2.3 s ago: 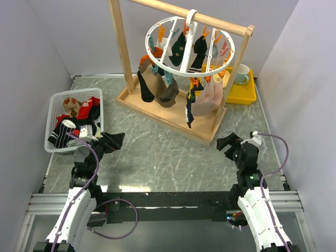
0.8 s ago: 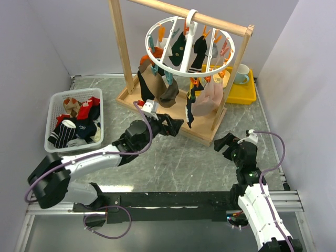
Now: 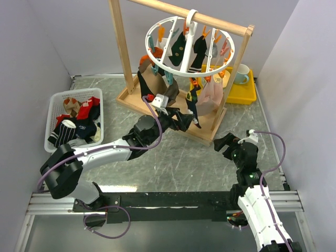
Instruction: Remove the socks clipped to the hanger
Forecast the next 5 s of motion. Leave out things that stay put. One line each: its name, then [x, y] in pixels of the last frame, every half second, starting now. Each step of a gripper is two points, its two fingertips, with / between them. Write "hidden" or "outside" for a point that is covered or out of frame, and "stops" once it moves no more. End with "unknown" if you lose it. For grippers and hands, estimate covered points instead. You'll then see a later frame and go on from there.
navy patterned sock: [193, 102] [194, 104] [191, 103] [194, 109] [197, 112] [199, 115] [199, 117] [183, 131] [151, 132] [117, 119] [95, 103]
dark brown sock: [171, 91] [176, 89] [173, 88] [169, 88] [166, 89] [169, 90] [173, 91] [177, 94] [180, 95] [179, 95] [176, 94]
black sock: [145, 87] [145, 87] [145, 86] [144, 84] [144, 83] [145, 84] [146, 87] [148, 90] [150, 91] stops
robot's left gripper: [179, 109]/[194, 115] [189, 105]/[196, 107] [188, 107]/[188, 107] [193, 112]/[193, 112] [199, 115]/[199, 115] [201, 118]/[201, 118] [201, 120]/[201, 120] [193, 132]/[193, 132] [149, 122]/[149, 122] [121, 117]/[121, 117] [87, 99]/[87, 99]
robot's right gripper: [215, 141]/[228, 147] [215, 141]/[228, 147] [214, 124]/[226, 125] [196, 96]/[210, 94] [188, 88]/[204, 86] [187, 84]/[203, 82] [189, 83]/[195, 83] [190, 85]/[202, 83] [195, 109]/[216, 106] [189, 142]/[205, 138] [189, 146]/[204, 141]

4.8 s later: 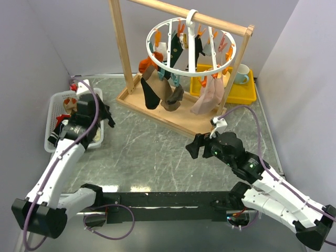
navy patterned sock: [106, 113] [83, 92] hidden [77, 113] [80, 114] stops
robot's left gripper: [104, 108]/[104, 108] [71, 97]/[85, 88] [107, 97]/[121, 94] [154, 103]/[163, 106] [168, 96]/[183, 103] [165, 91]/[183, 98] [179, 95]/[179, 95] [178, 97]/[179, 97] stops
robot's right gripper: [187, 146]/[202, 142] [193, 146]/[209, 142] [197, 146]/[213, 142] [198, 143]/[215, 140] [200, 141]/[217, 138] [204, 140]/[221, 138] [207, 135]/[224, 132] [198, 109]/[217, 106] [192, 100]/[211, 98] [189, 97]/[208, 95] [176, 87]/[192, 86]

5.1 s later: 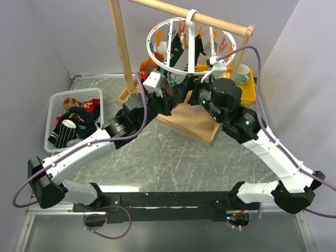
dark brown sock: [172, 97] [174, 100] [178, 104] [179, 105] [179, 104] [178, 107] [156, 109] [117, 105] [81, 104] [91, 123] hidden
black sock: hidden hidden [148, 90] [149, 91] [150, 93] [152, 93] [153, 94] stops
orange sock: [150, 62] [150, 62] [150, 63] [150, 65] [149, 70] stops
robot's left gripper: [177, 97]/[177, 97] [183, 99]/[183, 99] [185, 102]/[185, 102] [185, 104]/[185, 104] [183, 107]/[183, 107] [182, 109]/[182, 109] [164, 125]/[164, 125] [108, 114]/[108, 114] [76, 109]/[87, 103] [107, 97]/[121, 93] [146, 98]/[156, 98]
robot's right gripper: [174, 86]/[191, 85] [171, 81]/[187, 81] [171, 80]/[182, 80] [176, 80]/[180, 80] [178, 80]/[186, 80] [182, 80]/[185, 80] [189, 102]/[204, 100] [204, 127]/[218, 125] [201, 138]/[215, 134] [205, 140]/[218, 136] [203, 140]/[216, 137]

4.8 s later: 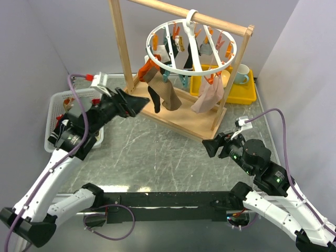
tan sock: [164, 90] [165, 91] [167, 86] [167, 96] [169, 97] [169, 100] [170, 102] [177, 105] [179, 130] [147, 131] [110, 122]
black sock: [155, 95] [155, 95] [156, 93] [157, 90] [160, 86] [161, 85] [162, 83] [165, 85] [172, 94] [181, 101] [181, 101]
orange sock: [148, 68] [148, 68] [149, 68] [149, 70] [149, 73] [149, 72] [148, 70] [150, 75] [159, 84] [162, 89] [162, 89]
robot's left gripper: [137, 98]/[148, 98] [153, 95]/[162, 93] [162, 86]/[162, 86] [171, 98]/[171, 98] [170, 102]/[170, 102] [168, 99]/[168, 99] [170, 101]/[170, 101] [177, 105]/[177, 105] [178, 120]/[178, 120] [145, 119]/[145, 119] [88, 105]/[88, 105]
robot's right gripper: [203, 140]/[216, 137] [204, 140]/[217, 137] [203, 140]/[216, 137] [196, 121]/[211, 116] [177, 97]/[193, 89] [171, 85]/[183, 83] [168, 81]/[178, 80] [173, 78]/[178, 78] [187, 76]/[190, 75] [197, 78]/[206, 78] [208, 84]/[222, 85]

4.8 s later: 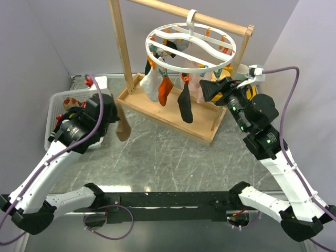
tan sock: [122, 122] [96, 122] [89, 118] hidden [89, 114] stops
black sock: [185, 102] [177, 99] [175, 98] [177, 99] [178, 100] [182, 101] [185, 102] [188, 105] [189, 107] [190, 110] [191, 113]
orange sock: [165, 90] [160, 87] [158, 85] [161, 87] [161, 86] [163, 86] [165, 87] [166, 89] [165, 90] [165, 89] [167, 90]
robot's left gripper: [113, 108]/[113, 108] [64, 99]/[64, 99] [68, 107]/[86, 100] [113, 96]/[129, 96] [160, 99]/[174, 105] [176, 92]/[190, 99] [184, 96]/[184, 96] [192, 102]/[192, 102] [194, 102]/[194, 102] [195, 102]/[195, 102] [195, 105]/[195, 105]
robot's right gripper: [202, 80]/[217, 80] [213, 90]/[228, 90] [216, 106]/[230, 105] [210, 114]/[227, 112] [207, 116]/[224, 113] [208, 117]/[225, 115] [208, 117]/[225, 114] [201, 96]/[215, 95] [188, 88]/[203, 87] [182, 83]/[196, 81] [186, 81]/[190, 81]

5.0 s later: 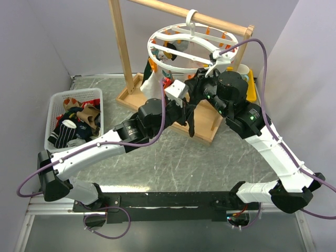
black sock: [191, 113] [185, 125] [150, 123] [105, 117] [89, 119] [89, 116] [88, 117] stops
orange sock: [167, 90] [167, 90] [167, 91] [166, 91] [167, 91] [166, 91] [166, 91] [167, 91] [173, 90] [181, 94] [190, 103]
robot's left gripper: [195, 106]/[195, 106] [193, 115]/[193, 115] [160, 114]/[160, 114] [97, 101]/[97, 101] [70, 103]/[70, 103] [72, 103]/[86, 96] [116, 91]/[132, 90] [154, 99]/[169, 100] [164, 93]/[164, 93] [181, 104]/[181, 104] [194, 111]/[194, 111]
robot's right gripper: [186, 81]/[190, 81] [186, 80]/[191, 79] [195, 84]/[207, 83] [205, 91]/[222, 90] [212, 107]/[227, 106] [210, 114]/[225, 112] [206, 119]/[225, 115] [205, 122]/[224, 118] [201, 120]/[219, 116] [196, 103]/[213, 100] [194, 89]/[208, 86]

